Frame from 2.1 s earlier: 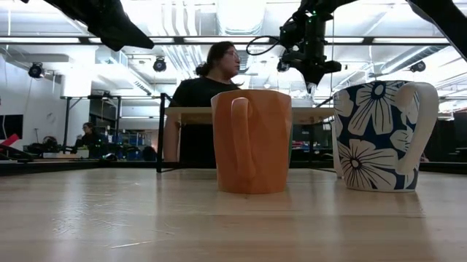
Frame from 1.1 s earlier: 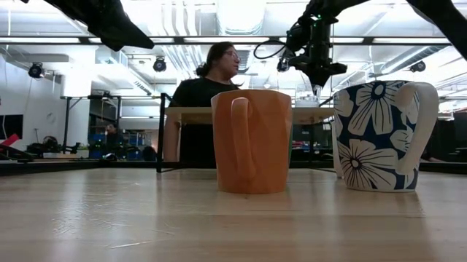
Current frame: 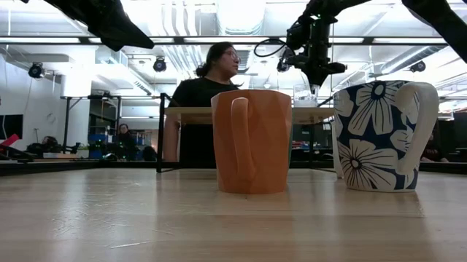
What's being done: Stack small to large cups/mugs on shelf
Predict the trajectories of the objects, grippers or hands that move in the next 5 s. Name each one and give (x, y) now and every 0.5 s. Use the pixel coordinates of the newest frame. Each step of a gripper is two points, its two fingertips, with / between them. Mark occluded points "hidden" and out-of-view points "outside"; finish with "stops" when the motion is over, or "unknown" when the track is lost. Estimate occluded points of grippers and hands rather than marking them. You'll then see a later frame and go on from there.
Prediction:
robot's left gripper: (153, 44)/(153, 44) (153, 44)/(153, 44) (153, 44)/(153, 44) (153, 44)/(153, 44) (153, 44)/(153, 44) (152, 42)/(152, 42) (147, 29)/(147, 29) (149, 33)/(149, 33) (157, 20)/(157, 20) stops
robot's right gripper: (313, 96)/(313, 96) (310, 98)/(311, 99) (309, 98)/(312, 99) (304, 88)/(307, 89) (282, 50)/(285, 54) outside outside outside outside/(388, 1) (393, 11)/(390, 17) (395, 64)/(391, 68)

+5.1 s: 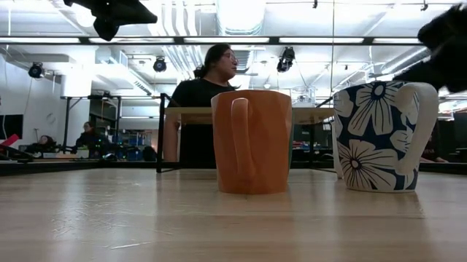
white mug: (354, 149) (350, 149) (345, 149) stops
robot's left gripper: (156, 17)/(156, 17) (156, 16)/(156, 16) (157, 17)/(157, 17) (161, 4)/(161, 4) (178, 14)/(178, 14) (192, 59)/(191, 59) (222, 69)/(213, 70) (245, 92)/(239, 93) (245, 104)/(238, 105) (242, 112)/(235, 112) (247, 118)/(240, 119)
robot's right gripper: (392, 84)/(388, 87) (365, 60)/(364, 63) (376, 28)/(375, 31) outside outside stops

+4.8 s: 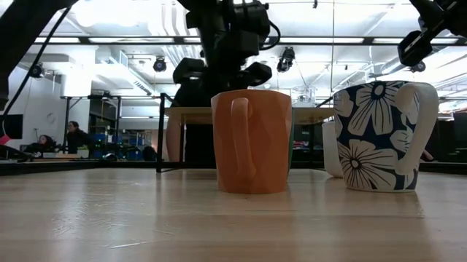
light grey mug: hidden hidden hidden hidden hidden hidden hidden (227, 69) (217, 74) (205, 81) (199, 85)
robot's left gripper: (241, 119)/(233, 120) (241, 128)/(234, 130) (242, 130)/(235, 131) (230, 137)/(229, 137) (223, 121)/(223, 121) (221, 87)/(221, 87) (224, 67)/(224, 67) (213, 58)/(213, 58) (201, 65)/(201, 65) (193, 68)/(193, 68) (189, 72)/(189, 72)
robot's right gripper: outside outside outside outside outside outside outside outside outside outside outside/(398, 0)

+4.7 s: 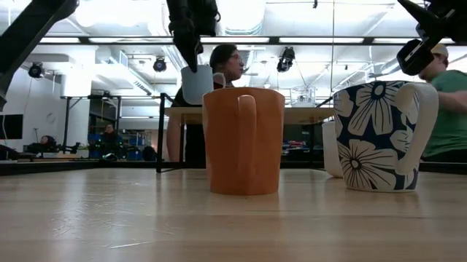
light grey mug: (199, 84) (198, 86) (197, 87) (196, 89) (195, 93) stops
robot's left gripper: (191, 70)/(191, 70) (189, 73)/(189, 73) (189, 72)/(189, 72) (189, 76)/(189, 76) (188, 80)/(188, 80) (185, 85)/(185, 85) (183, 85)/(183, 85) (184, 85)/(184, 85) stops
robot's right gripper: outside/(398, 0) outside/(398, 2) (396, 9)/(392, 14) stops

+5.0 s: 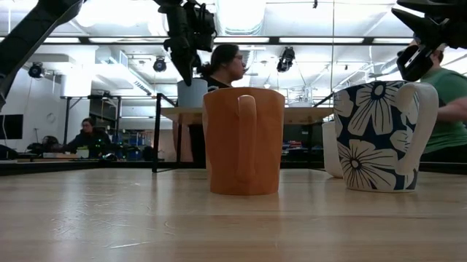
robot's left gripper: (186, 83)/(186, 83) (187, 83)/(187, 82) (187, 84)/(186, 83) (188, 85)/(187, 84) (188, 82)/(187, 82) (184, 67)/(183, 67) (166, 10)/(166, 9) outside outside outside outside
robot's right gripper: (396, 7)/(392, 12) (396, 7)/(392, 12) (396, 7)/(392, 12) (396, 7)/(392, 12) (395, 12)/(392, 16) (394, 12)/(390, 17) outside/(384, 4) (388, 4)/(387, 9) outside outside outside

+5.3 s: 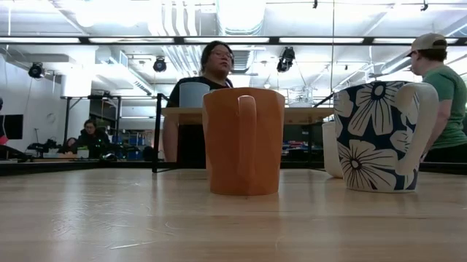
robot's right gripper: outside outside outside outside outside outside outside outside outside outside (391, 17)/(393, 20)

